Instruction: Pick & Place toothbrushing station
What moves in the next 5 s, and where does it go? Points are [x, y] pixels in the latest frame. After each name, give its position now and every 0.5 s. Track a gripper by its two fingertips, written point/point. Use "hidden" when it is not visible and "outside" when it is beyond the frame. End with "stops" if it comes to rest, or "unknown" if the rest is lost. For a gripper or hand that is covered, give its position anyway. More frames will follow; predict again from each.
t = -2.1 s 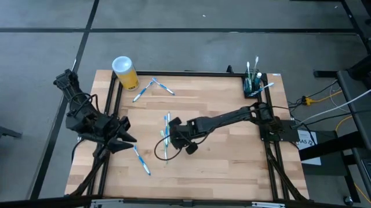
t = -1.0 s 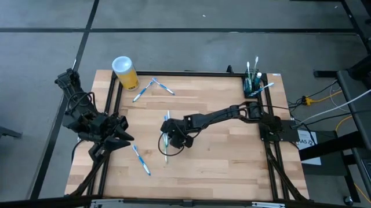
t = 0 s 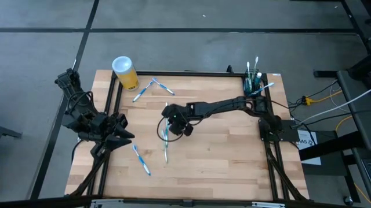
green and white toothbrush: [167, 117] [167, 117] [166, 118] [166, 119] [165, 119] hidden hidden [218, 54] [235, 54] [248, 53] [251, 56]
robot's left gripper: [134, 138]/[132, 141] [134, 134]/[132, 138] [134, 134]/[132, 138] [134, 135]/[131, 139] [134, 135]/[131, 139] [134, 135]/[131, 139] [134, 136]/[132, 140] [135, 135]/[133, 139] [137, 131]/[135, 135] [142, 124]/[141, 127] [144, 122]/[142, 124]
robot's right gripper: [170, 127]/[168, 125] [170, 122]/[168, 120] [168, 127]/[166, 125] [168, 130]/[166, 128] [168, 129]/[167, 129] [157, 116]/[157, 116] [167, 77]/[167, 77] [199, 49]/[199, 49] [239, 43]/[239, 43] [254, 38]/[254, 38] [254, 42]/[254, 42]

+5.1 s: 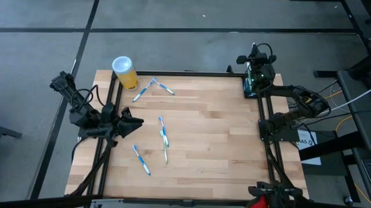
green and white toothbrush: [251, 57] [252, 58] hidden hidden [221, 98] [212, 113] [198, 131] stops
robot's left gripper: [144, 121]/[142, 124] [143, 123]/[142, 125] [144, 126]/[142, 129] [142, 132]/[140, 134] [141, 136]/[139, 139] [141, 144]/[139, 147] [142, 151]/[140, 154] [142, 151]/[139, 155] [141, 151]/[139, 154] [141, 150]/[138, 153] [139, 147]/[136, 151]
robot's right gripper: [255, 44]/[255, 44] [255, 45]/[255, 45] [257, 46]/[257, 46] [259, 47]/[259, 47] [229, 60]/[229, 60] [203, 93]/[203, 93] [194, 117]/[195, 117] [195, 131]/[197, 129] [186, 124]/[188, 123] [184, 118]/[186, 116] [185, 119]/[185, 119]

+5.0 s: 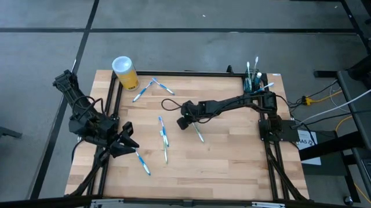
green and white toothbrush: [196, 129] [196, 129] [196, 129] [196, 129] [197, 130] [197, 130] hidden hidden [177, 92] hidden hidden
robot's left gripper: [139, 147]/[136, 151] [138, 149]/[135, 152] [133, 155]/[129, 159] [130, 158]/[126, 162] [128, 158]/[124, 162] [128, 156]/[124, 160] [129, 155]/[125, 159] [131, 152]/[127, 155] [132, 145]/[128, 148] [135, 137]/[133, 140] [145, 133]/[144, 136]
robot's right gripper: [185, 119]/[185, 119] [181, 113]/[183, 112] [190, 110]/[196, 108] [188, 117]/[194, 115] [187, 121]/[192, 119] [187, 124]/[187, 124] [181, 93]/[181, 93] [206, 72]/[206, 72] [170, 77]/[170, 77] [192, 43]/[192, 43] [227, 31]/[227, 31]

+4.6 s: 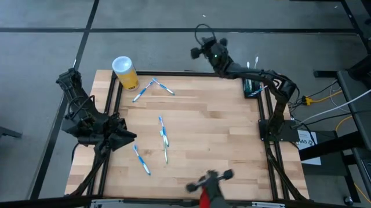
robot's left gripper: [137, 136]/[135, 139] [147, 133]/[145, 135] [150, 134]/[148, 136] [150, 136]/[148, 138] [151, 138]/[148, 140] [148, 142]/[146, 144] [147, 146]/[144, 147] [150, 145]/[148, 147] [148, 125]/[148, 127] [142, 141]/[142, 145] [151, 103]/[153, 104]
robot's right gripper: [201, 38]/[201, 38] [232, 33]/[232, 33] [253, 44]/[253, 44] [258, 44]/[258, 44] [252, 50]/[252, 50] [250, 53]/[251, 53] [243, 52]/[248, 52] [195, 87]/[197, 85] [173, 121]/[175, 119] [183, 127]/[185, 125] [209, 144]/[210, 140]

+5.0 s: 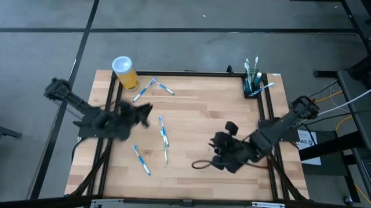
blue and white toothbrush: [163, 87] [163, 87] [163, 87] [163, 87] [163, 87] [163, 87] [167, 88] [178, 95] [190, 110] [201, 131] [204, 142]
robot's left gripper: [151, 103]/[153, 104] [165, 98]/[168, 100] [169, 88]/[172, 90] [160, 79]/[164, 77] [164, 90]/[167, 88] [167, 90]/[169, 89] [169, 91]/[171, 90] [174, 104]/[174, 104] [182, 116]/[183, 117] [195, 139]/[195, 140] [197, 150]/[197, 150]
robot's right gripper: [209, 144]/[210, 140] [221, 148]/[223, 144] [223, 149]/[225, 146] [224, 152]/[226, 149] [225, 153]/[227, 150] [226, 155]/[228, 152] [226, 155]/[228, 152] [225, 153]/[227, 150] [225, 134]/[227, 131] [226, 135]/[228, 132] [207, 140]/[209, 136]

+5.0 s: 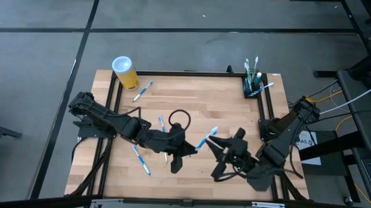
blue and white toothbrush: [204, 142] [191, 146] [181, 140] [188, 100] [221, 74] [249, 80] [262, 83] [264, 86] [262, 88] stops
robot's left gripper: [197, 150]/[197, 150] [187, 153]/[187, 154] [177, 145]/[177, 146] [165, 144]/[167, 148] [153, 146]/[155, 151] [152, 146]/[154, 150] [154, 147]/[155, 150] [154, 149]/[155, 152] [154, 151]/[155, 154] stops
robot's right gripper: [207, 140]/[209, 136] [189, 135]/[190, 130] [182, 130]/[182, 129] [183, 91]/[184, 90] [219, 55]/[220, 54] [258, 68]/[259, 68] [271, 71]/[271, 71] [276, 71]/[277, 71] [273, 75]/[274, 76] [268, 76]/[273, 77] [243, 80]/[247, 79]

